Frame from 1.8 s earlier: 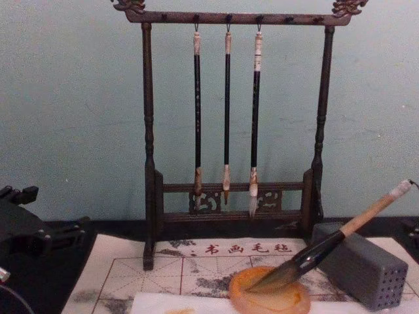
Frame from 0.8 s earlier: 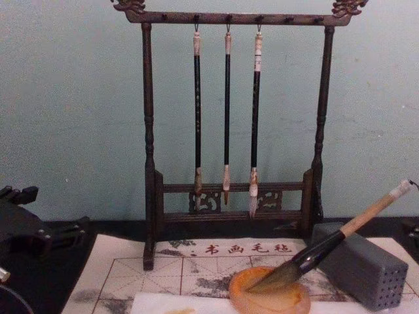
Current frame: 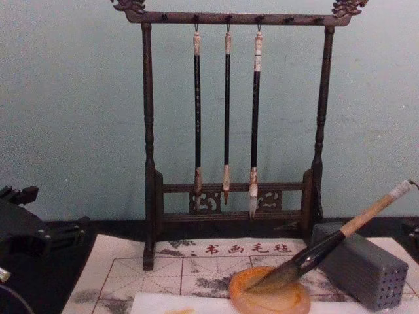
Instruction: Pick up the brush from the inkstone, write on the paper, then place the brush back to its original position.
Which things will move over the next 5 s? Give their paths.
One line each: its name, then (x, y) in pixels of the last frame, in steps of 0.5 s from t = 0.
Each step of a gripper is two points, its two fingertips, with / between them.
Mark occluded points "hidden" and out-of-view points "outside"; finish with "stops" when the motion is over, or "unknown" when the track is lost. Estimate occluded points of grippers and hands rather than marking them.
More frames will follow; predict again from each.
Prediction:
right gripper: (403, 228)/(418, 252) (403, 228)/(418, 252) (403, 228)/(418, 252) (398, 220)/(418, 243) (380, 206)/(418, 231) (363, 197)/(408, 225) (347, 191)/(389, 222) (339, 186)/(380, 219) (336, 183)/(377, 217) stops

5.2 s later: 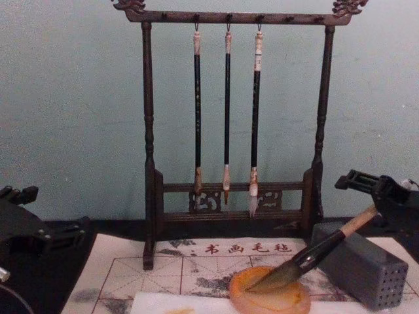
large wooden-handled calligraphy brush: (327, 243) (327, 243) (327, 243) (327, 243) (327, 243) (327, 241) (326, 240) (326, 237) (326, 222) (332, 198) (339, 201)
right gripper: (336, 183)/(377, 217) (338, 182)/(378, 217) (339, 179)/(380, 216) (339, 182)/(380, 218) (339, 183)/(379, 219) (344, 190)/(366, 213) (348, 195)/(360, 208) (350, 195)/(358, 201) (349, 179)/(357, 185) (350, 150)/(358, 157) (349, 151)/(356, 155)

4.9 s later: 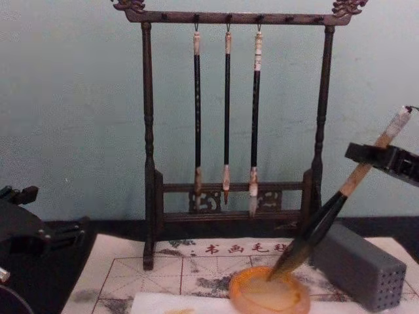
large wooden-handled calligraphy brush: (337, 200) (344, 202) (365, 199) (386, 195) (405, 193) (417, 198) hidden hidden hidden hidden hidden
right gripper: (348, 150)/(355, 155) (353, 153)/(359, 157) (375, 146)/(380, 150) (398, 139)/(402, 143) (416, 133)/(418, 138) outside outside outside outside outside outside

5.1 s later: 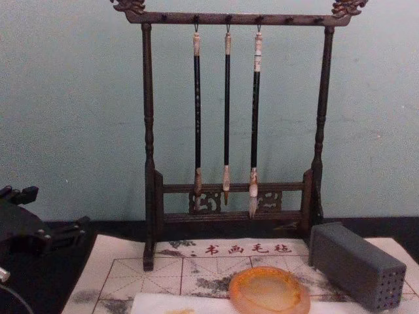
large wooden-handled calligraphy brush: hidden hidden hidden hidden (418, 200) (415, 181) (386, 169) (361, 181) (349, 202) (336, 224) (335, 231)
right gripper: outside outside outside outside outside outside (392, 111)/(401, 120) (385, 128)/(394, 136) (372, 155)/(381, 162) (360, 183)/(368, 189) (358, 192)/(366, 198)

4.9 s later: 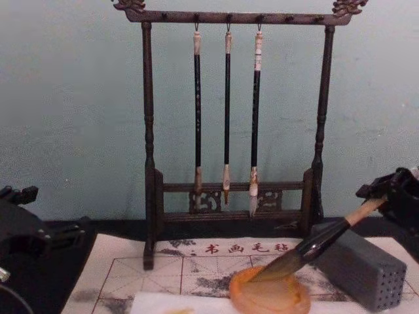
large wooden-handled calligraphy brush: (335, 230) (333, 236) (331, 239) (331, 241) stops
right gripper: (358, 191)/(366, 197) (356, 198)/(364, 203) (355, 201)/(363, 206) (352, 198)/(367, 210) (346, 189)/(383, 225) (347, 186)/(389, 231) (371, 181)/(413, 225) (378, 203)/(418, 243) (384, 242)/(418, 272) (367, 262)/(412, 288) (389, 259)/(375, 291)

